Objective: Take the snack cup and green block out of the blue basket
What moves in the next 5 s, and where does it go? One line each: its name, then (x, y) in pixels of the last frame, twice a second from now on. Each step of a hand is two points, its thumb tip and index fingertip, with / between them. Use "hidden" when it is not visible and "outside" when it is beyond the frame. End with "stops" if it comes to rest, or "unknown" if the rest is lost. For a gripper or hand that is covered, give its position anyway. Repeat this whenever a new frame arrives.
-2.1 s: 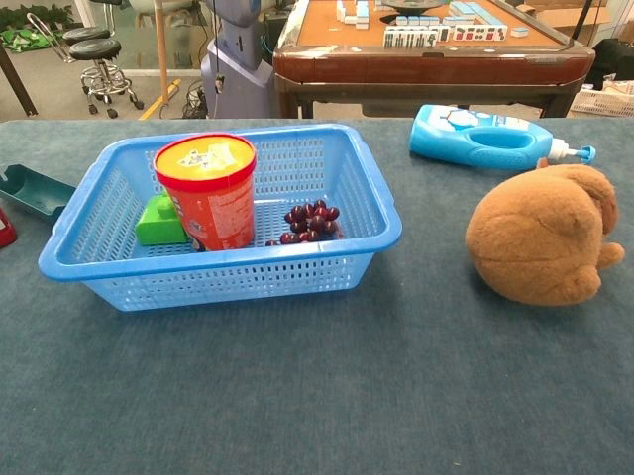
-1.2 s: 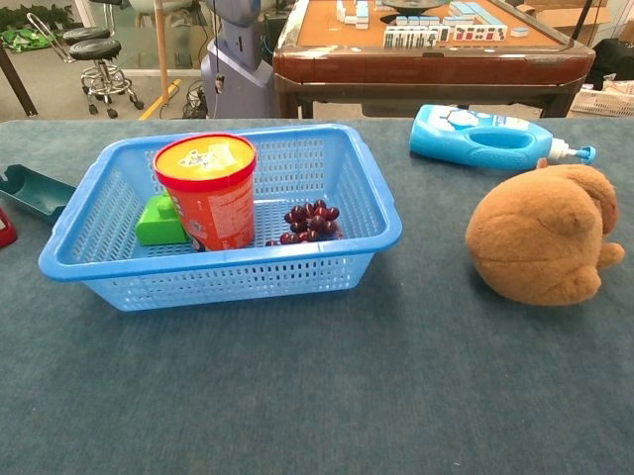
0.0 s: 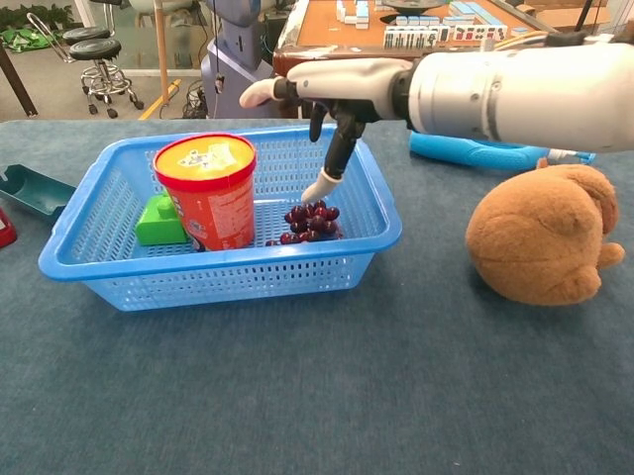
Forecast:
red snack cup: (208, 193) (208, 193) (203, 201) (196, 196) (203, 127) (298, 74) (436, 65) (441, 126) (445, 152) (455, 156) (455, 156)
right robot hand: (303, 200)/(242, 104) (246, 208)/(205, 123) (213, 221)/(182, 140) (201, 212)/(177, 136) (209, 138)/(183, 55) (302, 82)/(283, 3) (434, 71)/(431, 6) (447, 121)/(437, 60) (474, 125)/(457, 59) (503, 110)/(480, 37) outside

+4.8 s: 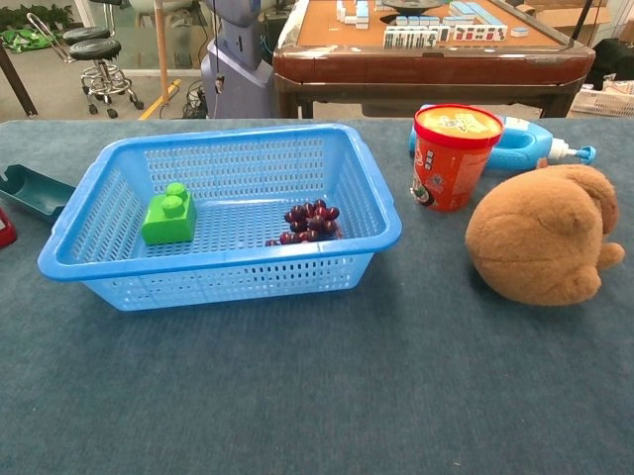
green toy block: (169, 216) (169, 216) (169, 216) (169, 216) (169, 216) (171, 217) (177, 225) stops
left robot hand: outside (0, 111)/(33, 43) (118, 163)/(167, 105) (156, 197)/(205, 144) (144, 219)/(192, 167) (148, 222)/(194, 170) (167, 225)/(220, 170) (167, 236)/(228, 179) (159, 248)/(219, 195) (157, 252)/(209, 207) (162, 250)/(207, 207)

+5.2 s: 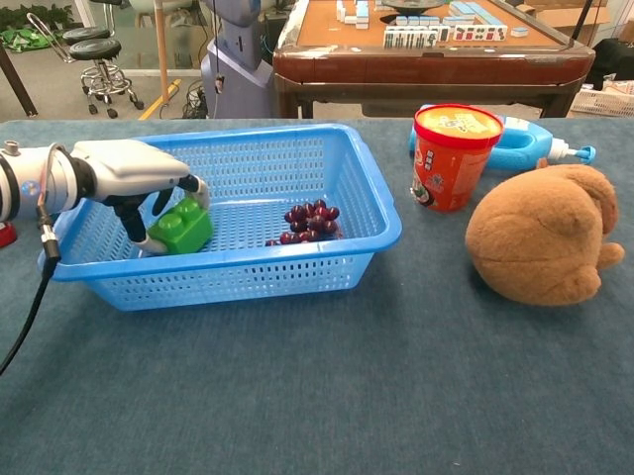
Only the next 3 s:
green toy block: (181, 228) (159, 183) (120, 122) (49, 127) (89, 186) hidden hidden
left robot hand: (165, 248)/(207, 206) (145, 205)/(181, 157) (108, 146)/(137, 94) (43, 149)/(65, 98) (38, 155)/(73, 90) (9, 149)/(45, 68) outside

